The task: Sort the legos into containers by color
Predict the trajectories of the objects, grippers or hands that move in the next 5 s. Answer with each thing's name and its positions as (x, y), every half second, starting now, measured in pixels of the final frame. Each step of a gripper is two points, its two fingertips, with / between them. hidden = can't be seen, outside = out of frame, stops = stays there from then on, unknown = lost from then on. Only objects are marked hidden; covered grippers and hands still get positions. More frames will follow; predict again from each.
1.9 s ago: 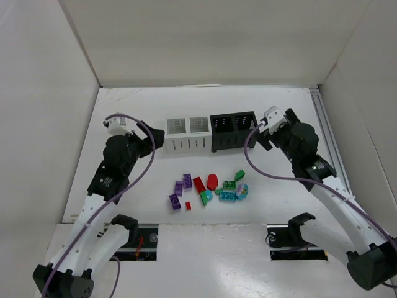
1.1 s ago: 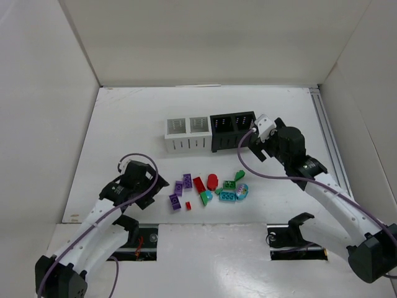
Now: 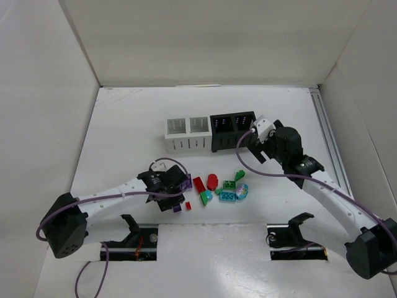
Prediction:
purple brick: (176, 204) (181, 189) hidden (179, 130) (177, 131) stops
robot's left gripper: (172, 206)/(180, 202) (178, 188)/(185, 185) (168, 127)/(174, 124) (169, 125)/(180, 121) (156, 135)/(177, 125) (146, 155)/(166, 143) (146, 156)/(166, 144) (146, 156)/(165, 144) (146, 157)/(165, 144) (147, 160)/(167, 148) (147, 162)/(165, 149)
robot's right gripper: (257, 147)/(274, 133) (258, 147)/(276, 133) (257, 148)/(275, 133) (241, 159)/(254, 141) (212, 171)/(219, 150) (187, 189)/(188, 169) (185, 190)/(184, 169) (186, 185)/(185, 174) (185, 181)/(185, 173) (186, 181)/(194, 167) (184, 176)/(196, 167)

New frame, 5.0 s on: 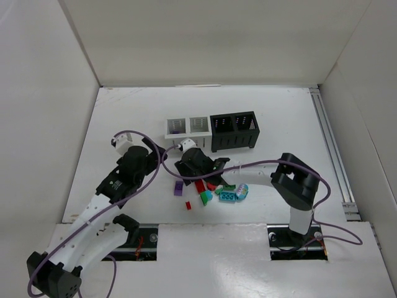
purple curved brick: (179, 188) (179, 188) (179, 188) (179, 188) (179, 188) (179, 188) (179, 188) hidden hidden hidden (179, 129)
robot's left gripper: (146, 163)/(163, 149) (140, 164)/(156, 148) (143, 166)/(160, 151) (148, 168)/(165, 154) (157, 176)/(176, 166) (165, 185)/(183, 179) (173, 186)/(185, 184) (175, 183)/(182, 182) (168, 125)/(175, 123) (167, 124)/(179, 121) (154, 133)/(175, 124)
robot's right gripper: (184, 176)/(197, 167) (186, 175)/(192, 171) (182, 159)/(187, 152) (173, 126)/(177, 119) (173, 132)/(181, 118) (207, 129)/(218, 115) (230, 139)/(242, 126) (241, 140)/(254, 128) (240, 149)/(250, 133) (228, 161)/(235, 145) (201, 181)/(204, 164)

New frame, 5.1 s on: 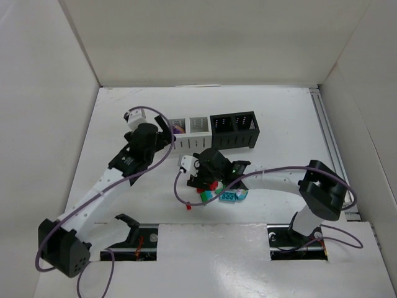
robot's left gripper: (150, 141)/(171, 131) (141, 160)/(159, 146) (138, 162)/(154, 145) (139, 165)/(155, 149) (149, 170)/(166, 157) (162, 179)/(181, 171) (171, 198)/(190, 194) (181, 206)/(195, 205) (186, 207)/(190, 206) (187, 177)/(191, 177) (189, 126)/(192, 125)
robot's right gripper: (196, 182)/(199, 165) (189, 183)/(197, 170) (194, 187)/(202, 177) (193, 182)/(197, 176) (190, 124)/(194, 116) (187, 127)/(192, 115) (194, 127)/(200, 112) (216, 141)/(225, 127) (232, 145)/(242, 132) (237, 156)/(247, 142) (230, 166)/(237, 150)

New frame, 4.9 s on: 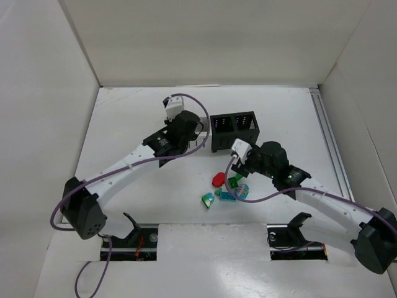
rounded red brick: (219, 179) (219, 179) (219, 179) (219, 179) (219, 179) hidden (209, 151) (196, 132) hidden (201, 129) (201, 129)
robot's left gripper: (186, 128)/(189, 127) (189, 125)/(199, 123) (181, 126)/(203, 124) (163, 146)/(185, 140) (159, 153)/(181, 146) (157, 153)/(179, 146) (159, 163)/(180, 156) (168, 173)/(189, 168) (180, 179)/(200, 179) (192, 193)/(209, 200) (206, 205)/(217, 208)
robot's right gripper: (232, 164)/(239, 148) (225, 175)/(229, 158) (217, 184)/(219, 166) (214, 182)/(216, 163) (215, 183)/(218, 165) (217, 179)/(220, 168) (204, 155)/(206, 144) (188, 131)/(190, 120) (188, 133)/(191, 116) (210, 131)/(215, 113) (224, 139)/(233, 121)

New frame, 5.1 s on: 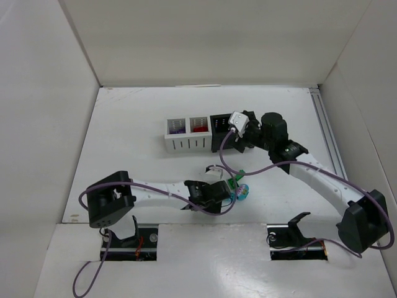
green wedge brick: hidden hidden hidden (211, 160) (210, 153) (205, 152) (203, 151) (197, 146) (189, 140) (187, 133) (190, 131)
small teal brick: hidden hidden (215, 172) (216, 160) (216, 153) (211, 152) (209, 149) (212, 145) (218, 138) (225, 124) (227, 116)
robot's left gripper: (207, 205)/(216, 208) (201, 203)/(205, 203) (207, 180)/(210, 181) (210, 160)/(214, 162) (209, 157)/(213, 158) (205, 157)/(208, 158) (202, 155)/(206, 156) (202, 155)/(206, 155) (191, 145)/(195, 146) (188, 139)/(191, 139) (192, 138)/(195, 138)
robot's right gripper: (227, 139)/(236, 122) (234, 143)/(244, 126) (233, 160)/(240, 140) (225, 157)/(229, 135) (211, 160)/(213, 141) (208, 153)/(208, 144) (205, 156)/(206, 145) (204, 154)/(204, 145) (214, 144)/(216, 136) (222, 130)/(225, 122) (228, 125)/(232, 119)

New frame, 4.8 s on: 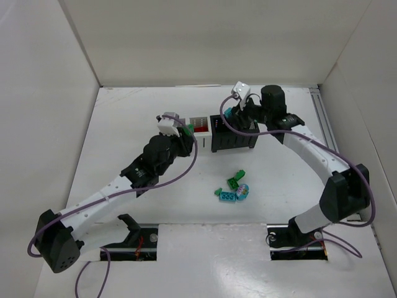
green wedge brick: (189, 130) (191, 133) (192, 133) (190, 132) (186, 132) (178, 134) (174, 135) (163, 137) (163, 139) (164, 137) (177, 128)
small teal brick: (228, 113) (226, 120) (223, 124) hidden hidden hidden hidden hidden hidden hidden hidden
robot's left gripper: (190, 136)/(193, 136) (192, 140)/(195, 140) (192, 140)/(195, 140) (190, 141)/(194, 142) (187, 140)/(190, 140) (178, 140)/(181, 140) (175, 143)/(179, 143) (167, 145)/(170, 144) (165, 147)/(168, 146) (166, 145)/(169, 144) (172, 141)/(175, 140)
robot's right gripper: (227, 118)/(231, 111) (227, 125)/(231, 119) (226, 127)/(233, 117) (224, 129)/(236, 113) (216, 127)/(226, 108) (205, 133)/(214, 114) (204, 134)/(212, 114) (193, 134)/(201, 113) (192, 133)/(199, 113) (191, 126)/(200, 106) (226, 122)/(239, 104)

